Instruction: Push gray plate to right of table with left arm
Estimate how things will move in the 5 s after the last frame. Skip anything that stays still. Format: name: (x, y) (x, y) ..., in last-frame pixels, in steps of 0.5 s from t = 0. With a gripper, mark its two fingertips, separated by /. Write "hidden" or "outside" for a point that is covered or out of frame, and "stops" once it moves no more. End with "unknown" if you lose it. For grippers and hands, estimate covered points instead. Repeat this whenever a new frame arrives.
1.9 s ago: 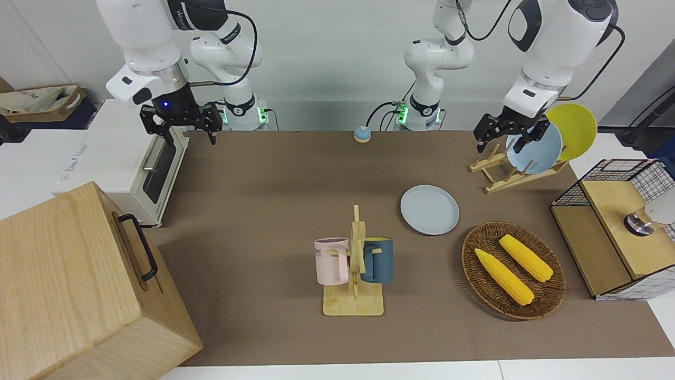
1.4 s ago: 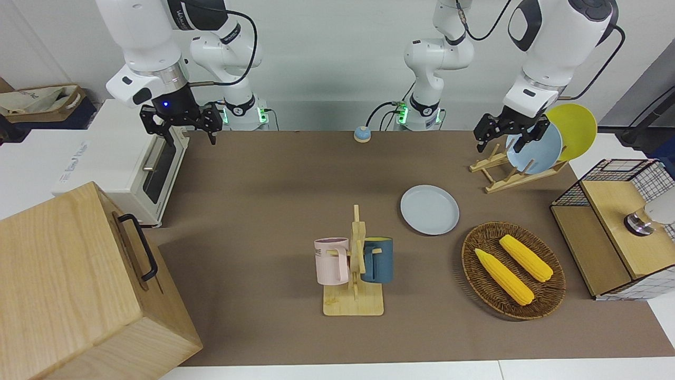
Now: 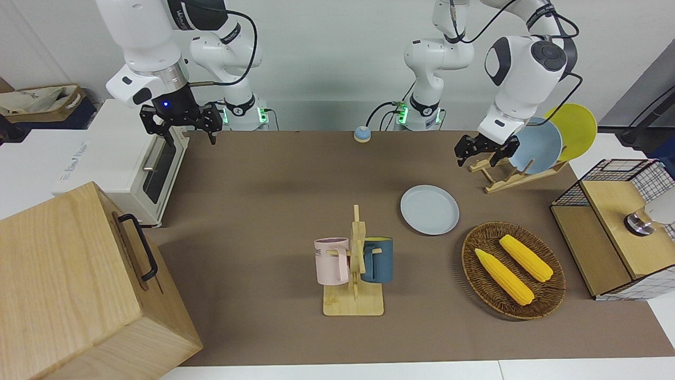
gray plate: (429, 209) (429, 209) (429, 209) (429, 209) (429, 209) (429, 209) (429, 209) (429, 208) (428, 207) (420, 206) (398, 205)
robot's left gripper: (460, 165)/(490, 165) (457, 171)/(486, 171) (453, 178)/(481, 178) (449, 183)/(477, 183) (444, 194)/(470, 194) (441, 200)/(467, 199) (441, 201)/(465, 200) (450, 204)/(454, 204) (452, 204)/(453, 204) (443, 204)/(443, 204) (425, 203)/(425, 203)

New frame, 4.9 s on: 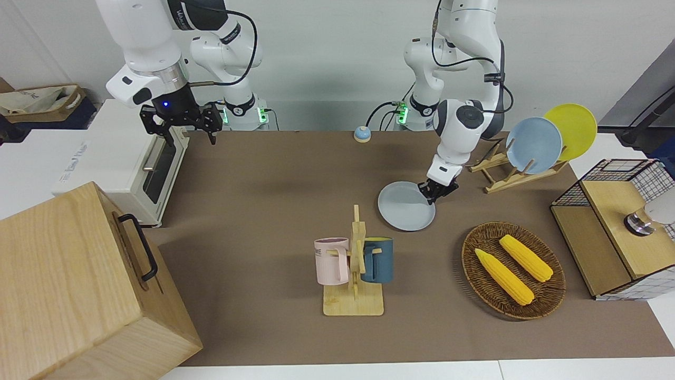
gray plate: (406, 206) (376, 203) (344, 202) (312, 200) (284, 199) (269, 195) stops
robot's left gripper: (430, 203)/(430, 203) (401, 200)/(401, 200) (367, 196)/(367, 196) (334, 194)/(334, 194) (310, 196)/(310, 196) (294, 191)/(294, 191) (285, 193)/(297, 192) (280, 193)/(305, 190) (299, 194)/(325, 190) (338, 189)/(365, 186) (380, 175)/(408, 174)

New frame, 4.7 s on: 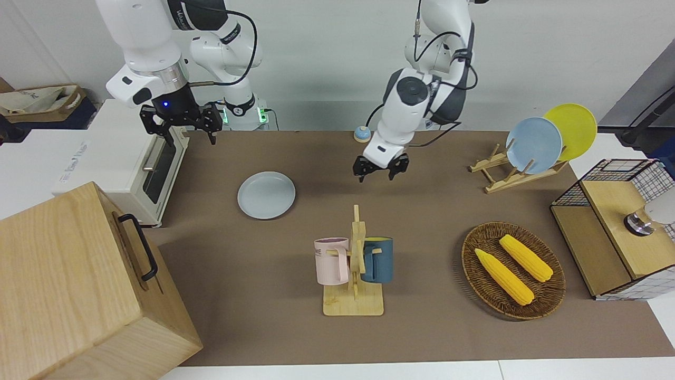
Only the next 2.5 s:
robot's left gripper: (359, 182)/(386, 180) (398, 174)/(426, 173) (439, 167)/(468, 167) (463, 159)/(493, 158) (473, 150)/(505, 149) (479, 148)/(511, 147)

